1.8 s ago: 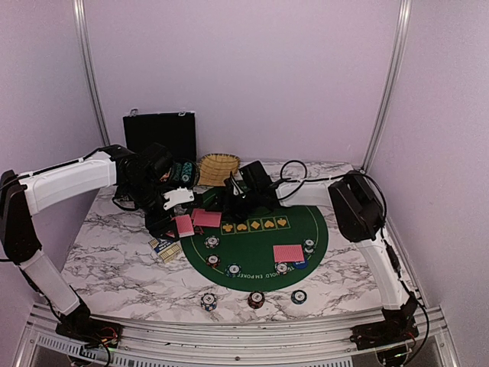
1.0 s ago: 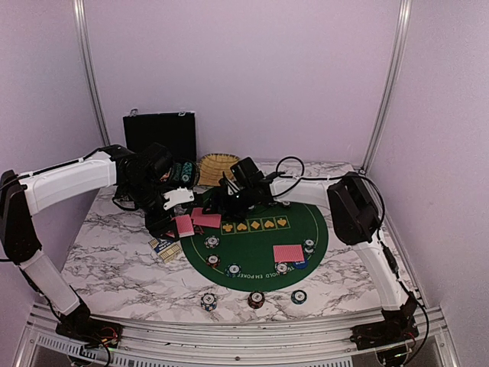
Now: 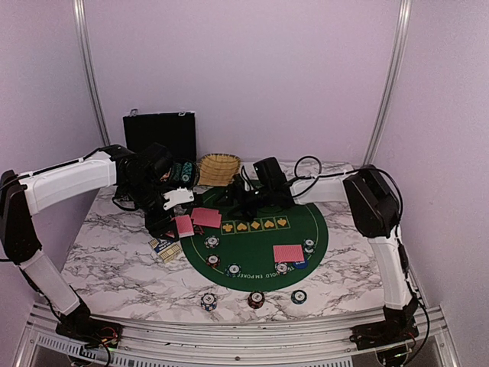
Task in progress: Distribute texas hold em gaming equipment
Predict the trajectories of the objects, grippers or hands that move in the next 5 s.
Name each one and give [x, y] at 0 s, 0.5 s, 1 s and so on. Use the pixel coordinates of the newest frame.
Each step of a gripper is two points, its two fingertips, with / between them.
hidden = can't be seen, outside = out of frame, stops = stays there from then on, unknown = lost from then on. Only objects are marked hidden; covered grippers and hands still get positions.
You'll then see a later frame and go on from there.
robot's right gripper: [213, 205]/[227, 216] [210, 213]/[224, 224] [200, 212]/[214, 224] [212, 212]/[225, 225] [195, 223]/[205, 237] [184, 218]/[193, 232] [169, 224]/[179, 238] [175, 224]/[184, 236] [183, 221]/[190, 230] [191, 218]/[196, 226] [195, 218]/[197, 220]

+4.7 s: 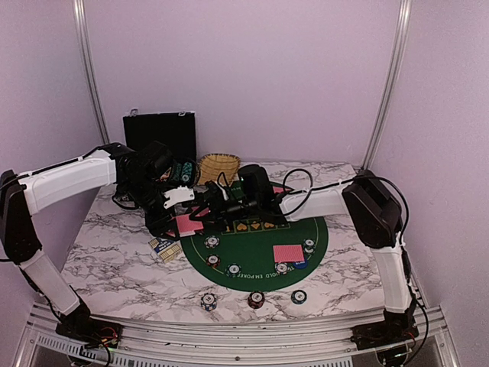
red-backed playing card: [189, 222] [190, 221] [192, 220] [194, 218] [201, 212] [235, 191] [273, 175] [279, 189] [280, 189] [280, 191] hidden
robot's right gripper: [191, 218]/[196, 224] [197, 218]/[199, 220] [208, 218]/[208, 218] [210, 207]/[210, 207] [215, 202]/[215, 202] [244, 188]/[244, 188] [287, 172]/[287, 173] [291, 182]/[291, 182] [293, 186]/[296, 192] [295, 173]/[308, 186] [226, 201]/[240, 213]

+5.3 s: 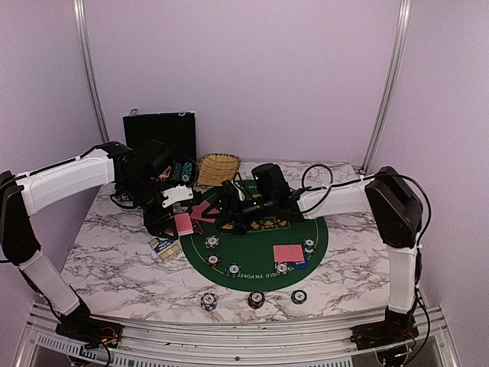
red-backed playing card: [180, 223] [180, 223] [181, 223] [182, 223] [186, 223] [188, 222] [189, 222] [193, 221] [238, 224] [276, 235] [289, 247]
robot's right gripper: [203, 216]/[216, 229] [188, 213]/[200, 228] [174, 219]/[184, 234] [174, 222]/[183, 236] [183, 219]/[190, 229] [188, 216]/[193, 226] [193, 219]/[195, 223] [202, 217]/[202, 218] [243, 218]/[243, 219] [290, 230]/[291, 231] [299, 243]/[301, 245]

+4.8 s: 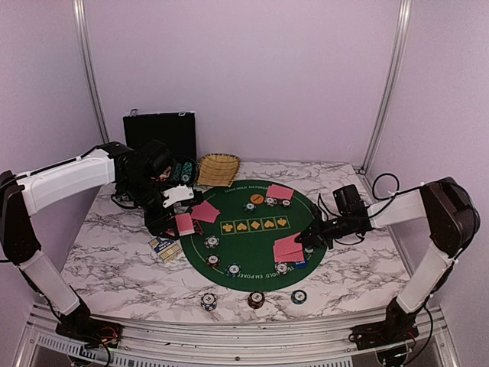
robot's right gripper: [296, 240]/[296, 240] [299, 238]/[307, 243] [267, 204]/[286, 213] [203, 218]/[217, 232] [183, 222]/[196, 238] [176, 223]/[187, 239] [172, 223]/[180, 239] [170, 221]/[176, 235] [175, 220]/[182, 233] [184, 218]/[189, 227] [191, 217]/[196, 227]

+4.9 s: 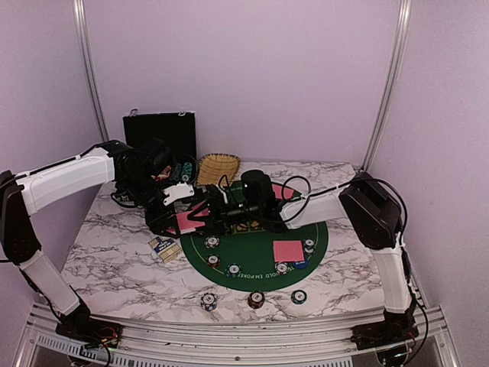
deck of red-backed cards: [181, 224] [181, 224] [181, 224] [180, 225] [176, 228] [172, 228] stops
red-backed ace of spades: [190, 220] [190, 220] [190, 219] [202, 216] [221, 210] [233, 197] hidden hidden hidden hidden [234, 227]
red-backed playing card: hidden hidden hidden [180, 222] [177, 225] [173, 225] stops
robot's left gripper: [174, 220]/[178, 236] [174, 220]/[178, 236] [174, 219]/[178, 236] [173, 220]/[177, 237] [169, 224]/[173, 241] [163, 225]/[168, 241] stops
robot's right gripper: [190, 217]/[195, 226] [196, 217]/[199, 224] [198, 217]/[198, 218] [211, 213]/[211, 214] [232, 209]/[232, 209] [244, 181]/[244, 181] [239, 199]/[239, 199] [239, 211]/[239, 211] [231, 222]/[231, 221] [231, 242]/[235, 227] [234, 230]/[251, 204]

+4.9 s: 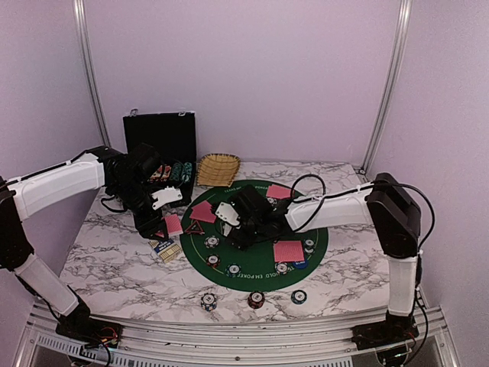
red-backed playing card: [170, 223] [170, 223] [171, 220] [172, 217] [173, 218] [175, 219] [177, 219] [181, 220] [186, 220] [194, 217] [215, 205]
robot's right gripper: [233, 238]/[247, 211] [233, 187]/[255, 180] [213, 200]/[229, 208] [190, 218]/[203, 231] [180, 211]/[190, 226] [168, 214]/[178, 229] [168, 219]/[176, 232] [182, 216]/[187, 225] [187, 216]/[191, 225] [193, 215]/[194, 216] [219, 199]/[219, 199]

